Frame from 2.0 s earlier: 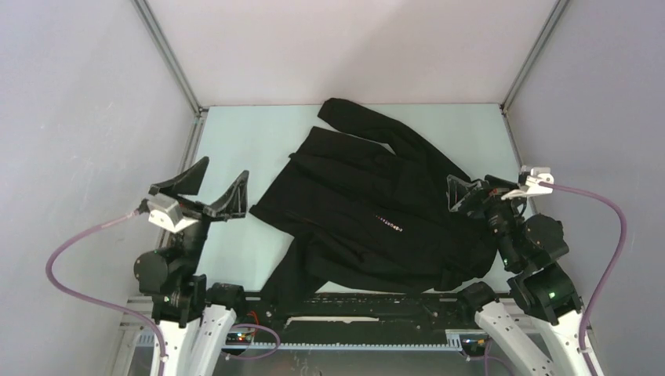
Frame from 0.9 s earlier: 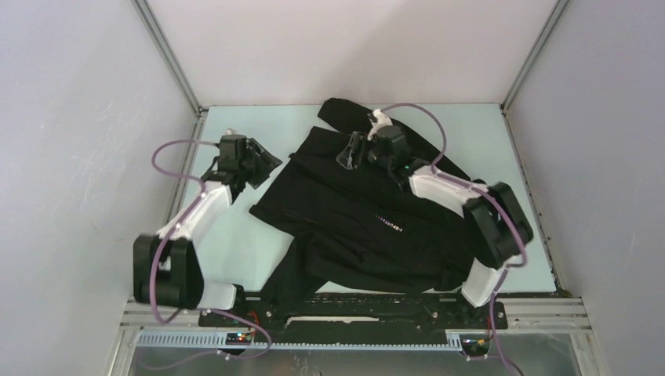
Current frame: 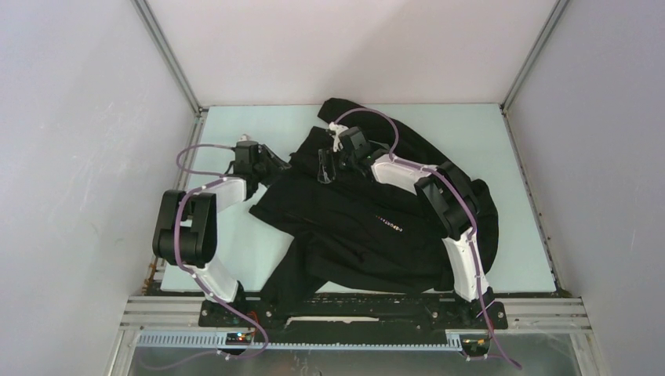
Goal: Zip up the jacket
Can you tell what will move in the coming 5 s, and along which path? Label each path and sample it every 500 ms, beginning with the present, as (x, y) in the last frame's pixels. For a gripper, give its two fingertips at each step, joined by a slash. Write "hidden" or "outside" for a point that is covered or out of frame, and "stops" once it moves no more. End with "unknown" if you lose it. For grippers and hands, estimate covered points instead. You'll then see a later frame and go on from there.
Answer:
robot's left gripper: (281, 174)/(289, 165) (290, 188)/(298, 178) (294, 189)/(302, 179) (294, 189)/(302, 180) (293, 188)/(302, 178) (285, 191)/(291, 181) (283, 188)/(292, 175) (293, 179)/(299, 173) (305, 174)/(312, 169) (307, 173)/(307, 173) (304, 180)/(304, 180)
robot's right gripper: (319, 179)/(335, 175) (325, 191)/(342, 184) (338, 192)/(358, 184) (342, 191)/(356, 184) (345, 196)/(354, 191) (339, 206)/(339, 206) (324, 219)/(324, 219) (323, 217)/(323, 217) (322, 218)/(322, 218) (321, 217)/(323, 216) (317, 173)/(328, 168)

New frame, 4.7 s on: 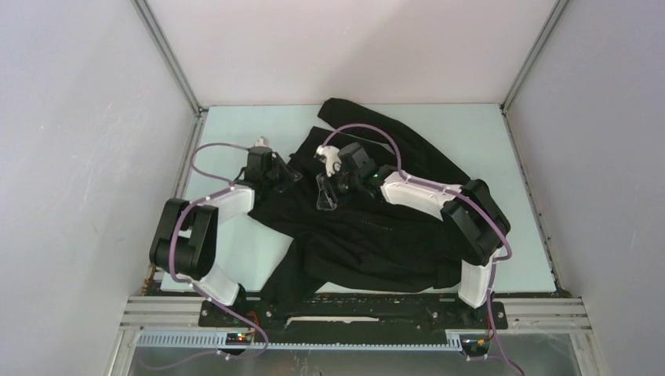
robot's left gripper: (301, 176)/(301, 176) (304, 179)/(304, 179) (304, 179)/(304, 179) (303, 180)/(303, 180) (294, 190)/(297, 186) (254, 184)/(268, 170) (269, 176)/(281, 165) (273, 182)/(285, 172) (272, 185)/(284, 175) (274, 183)/(278, 178) (269, 192)/(274, 184)
robot's right gripper: (318, 205)/(324, 201) (305, 153)/(315, 150) (302, 169)/(306, 168) (298, 172)/(300, 172) (294, 171)/(294, 171) (287, 183)/(287, 183) stops

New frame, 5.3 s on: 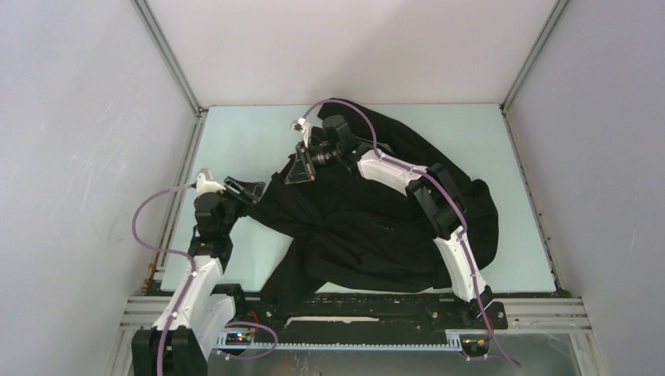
robot's left gripper: (254, 191)/(262, 183) (257, 175)/(269, 169) (222, 197)/(231, 184) (234, 198)/(242, 188) (258, 197)/(272, 196) (266, 199)/(281, 204) (270, 195)/(281, 198) (272, 195)/(279, 197) (275, 192)/(275, 192) (274, 192)/(274, 192) (280, 193)/(280, 193)
robot's right gripper: (286, 182)/(286, 181) (287, 183)/(287, 183) (276, 190)/(276, 190) (278, 195)/(278, 195) (286, 196)/(286, 196) (287, 196)/(287, 196) (287, 195)/(287, 195) (286, 194)/(286, 194) (285, 192)/(285, 192) (297, 174)/(303, 168) (304, 143)/(314, 142)

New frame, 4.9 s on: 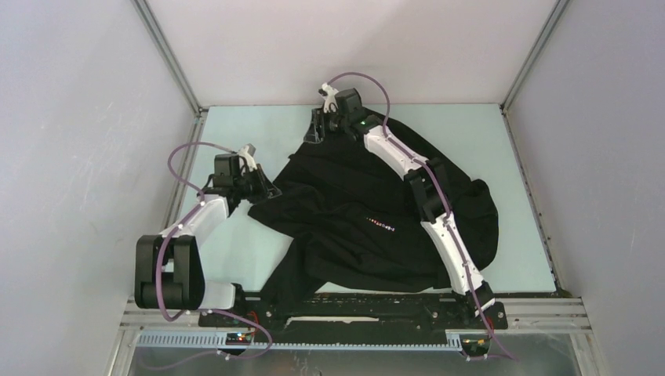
robot's right gripper: (304, 140)/(314, 138) (295, 155)/(306, 155) (294, 163)/(303, 163) (291, 169)/(302, 167) (295, 174)/(295, 174) (294, 155)/(294, 155) (299, 170)/(299, 170) (299, 165)/(299, 165) (298, 169)/(298, 169) (291, 172)/(292, 172) (287, 182)/(288, 180)

